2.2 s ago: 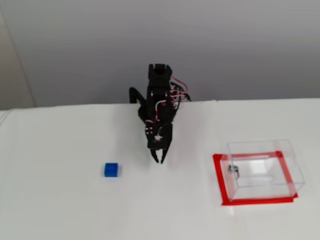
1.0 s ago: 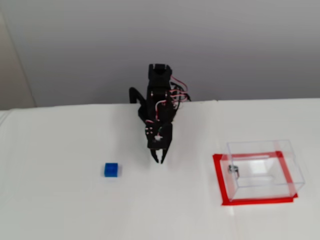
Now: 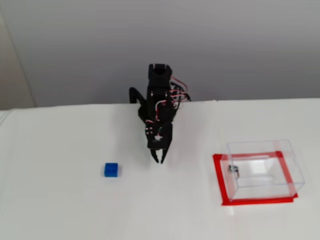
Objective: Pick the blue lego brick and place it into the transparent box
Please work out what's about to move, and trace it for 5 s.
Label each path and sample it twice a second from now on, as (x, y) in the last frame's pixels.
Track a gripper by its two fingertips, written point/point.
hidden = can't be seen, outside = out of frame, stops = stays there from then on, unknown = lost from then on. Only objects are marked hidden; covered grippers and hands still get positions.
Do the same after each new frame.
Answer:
gripper: (160, 162)/(160, 162) (160, 162)/(160, 162) (160, 162)/(160, 162) (160, 162)/(160, 162) (160, 162)/(160, 162) (160, 162)/(160, 162) (160, 160)/(160, 160) (161, 158)/(160, 158) (158, 161)/(158, 161) (161, 171)/(161, 171) (161, 178)/(160, 178)

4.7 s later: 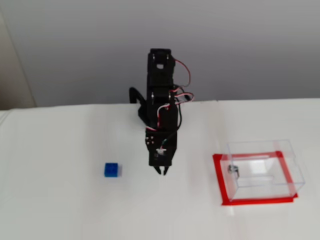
gripper: (161, 176)/(160, 176) (160, 178)/(160, 178) (141, 177)/(140, 177) (120, 172)/(120, 172) (118, 164)/(117, 164) (116, 159)/(116, 158) (106, 161)/(105, 161) (102, 163)/(101, 161) (103, 165)/(100, 155) (106, 174)/(103, 164) (108, 177)/(104, 167)

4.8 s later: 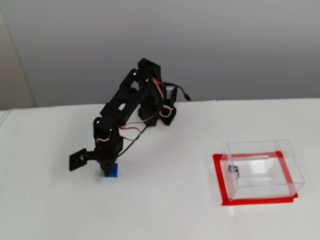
blue lego brick: (111, 170) (111, 170) (111, 170) (111, 171) (112, 170) (117, 165) (123, 159) (138, 154) (178, 152) (226, 153) (252, 158)
gripper: (108, 175)/(105, 165) (110, 177)/(106, 167) (111, 177)/(108, 167) (111, 177)/(108, 170) (110, 178)/(108, 171) (110, 175)/(106, 169) (119, 168)/(113, 164) (140, 162)/(131, 159) (183, 157)/(172, 158) (232, 155)/(224, 160) (264, 154)/(260, 160)

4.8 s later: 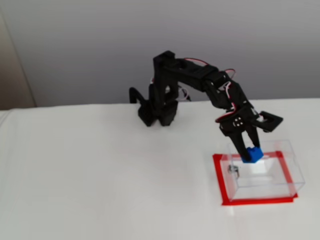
blue lego brick: (252, 155) (252, 164) (251, 172) (254, 174) (257, 169) stops
gripper: (255, 155)/(249, 161) (268, 154)/(265, 160) (270, 152)/(266, 158) (271, 150)/(265, 162) (271, 150)/(266, 162) (271, 149)/(270, 151) (266, 151)/(266, 151) (224, 156)/(224, 156) (174, 151)/(174, 151) (162, 151)/(162, 151) (162, 157)/(162, 157)

